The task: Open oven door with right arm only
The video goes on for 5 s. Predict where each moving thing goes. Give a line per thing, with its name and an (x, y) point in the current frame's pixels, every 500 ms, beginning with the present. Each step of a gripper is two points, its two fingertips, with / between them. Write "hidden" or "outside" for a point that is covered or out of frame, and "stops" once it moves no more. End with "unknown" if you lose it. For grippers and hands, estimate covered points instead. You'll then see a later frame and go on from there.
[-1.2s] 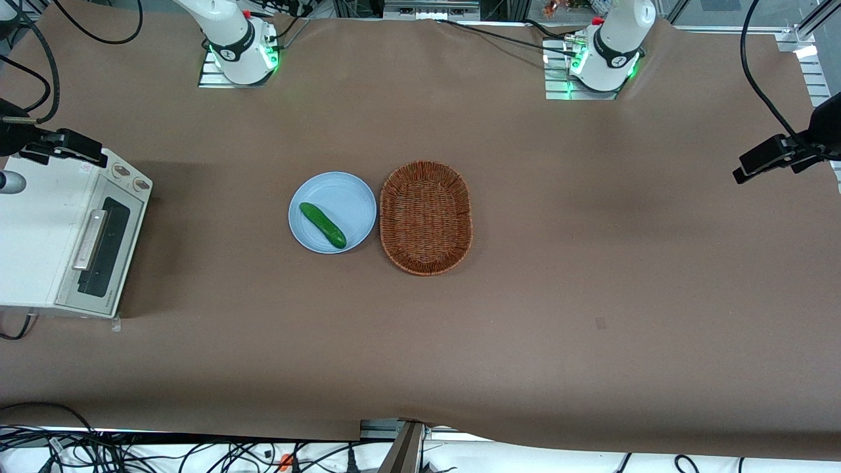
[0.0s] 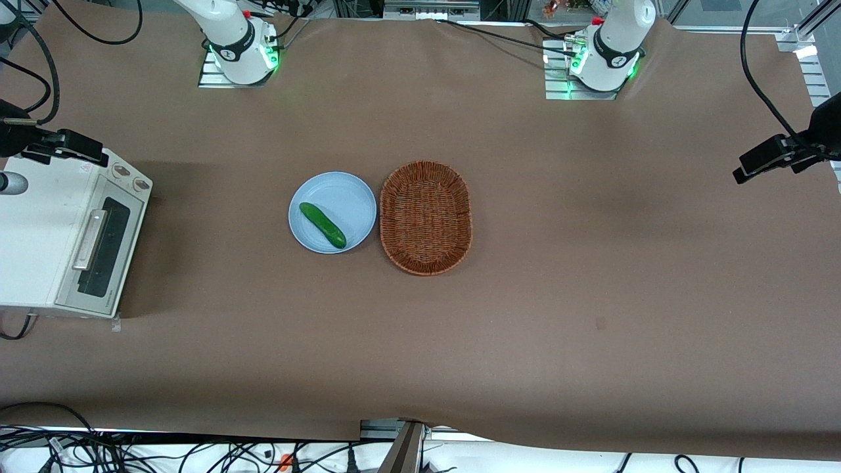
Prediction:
toaster oven door: (103, 250) (103, 250) (103, 250) (103, 250) (103, 250) (103, 250) (103, 250) (103, 250) (105, 250) (110, 250) (123, 251)
gripper: (52, 160)/(104, 162) (64, 157)/(114, 159) (93, 171)/(140, 173) (128, 184)/(150, 185) (132, 203)/(133, 203) (110, 220)/(111, 219) (96, 227)/(96, 227) (89, 227)/(89, 227) (90, 228)/(91, 228) (109, 231)/(109, 231) (133, 236)/(134, 236)

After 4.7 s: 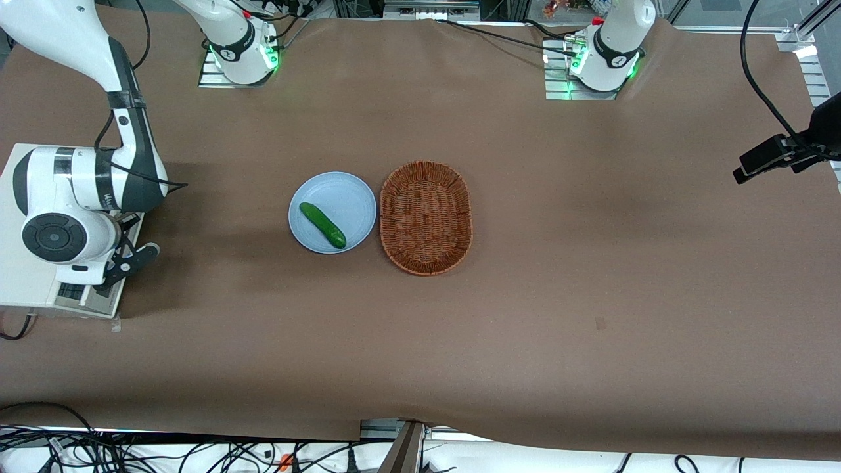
toaster oven door: (113, 250) (129, 251) (147, 254) (157, 258) stops
gripper: (117, 233)/(117, 233) (148, 240)/(149, 240) (184, 251)/(184, 251) (198, 256)/(198, 256) (203, 252)/(204, 252) (208, 251)/(208, 251) (165, 259)/(187, 250) (120, 249)/(156, 232) (73, 216)/(117, 208) (48, 177)/(96, 176) (35, 160)/(85, 160)

